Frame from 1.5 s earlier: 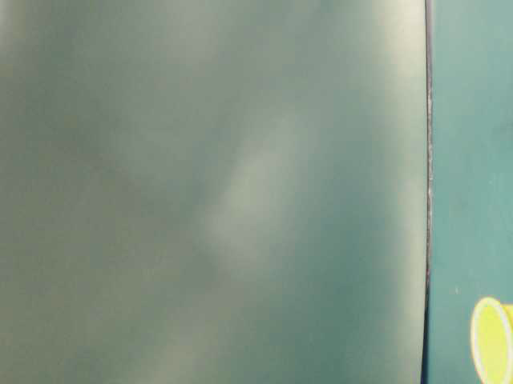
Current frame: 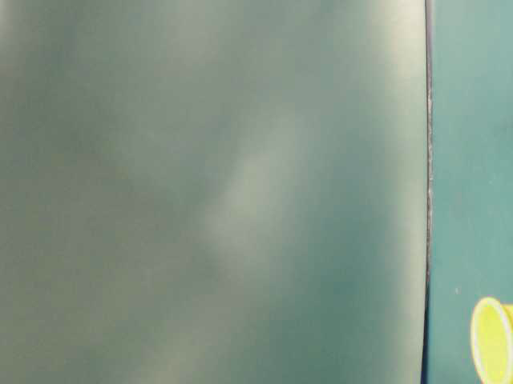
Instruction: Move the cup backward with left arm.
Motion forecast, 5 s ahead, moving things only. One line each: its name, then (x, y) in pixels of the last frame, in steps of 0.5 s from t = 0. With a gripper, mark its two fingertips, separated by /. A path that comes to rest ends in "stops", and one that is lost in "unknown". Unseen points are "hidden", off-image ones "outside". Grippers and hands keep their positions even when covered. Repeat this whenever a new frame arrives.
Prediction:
yellow-orange plastic cup: (497, 342) (497, 342) (497, 335) (496, 317) (498, 301) (488, 289) (462, 282) (424, 280) (407, 273) (401, 274) (406, 274)
black and white robot gripper: outside outside outside (511, 327)/(509, 318) (511, 312)/(505, 301) (504, 293)/(489, 286) (483, 268)/(456, 274) (439, 263)/(425, 269) (417, 254)/(409, 261) (408, 254)/(403, 261) (413, 254)/(407, 261)

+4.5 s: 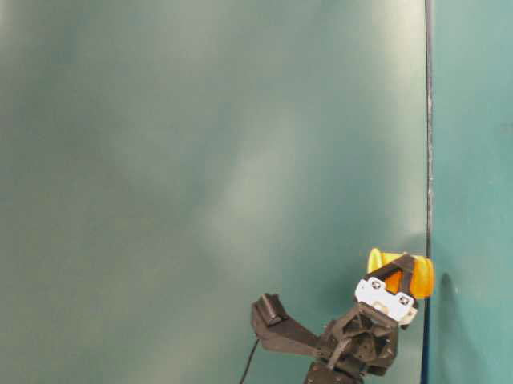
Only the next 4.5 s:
yellow-orange plastic cup: (401, 274) (406, 274) (406, 274) (406, 274) (407, 276) stops
black and white robot gripper: (408, 254)/(402, 261) (413, 254)/(407, 261) (413, 254)/(407, 261) (413, 255)/(408, 262) (414, 257)/(409, 263) stops

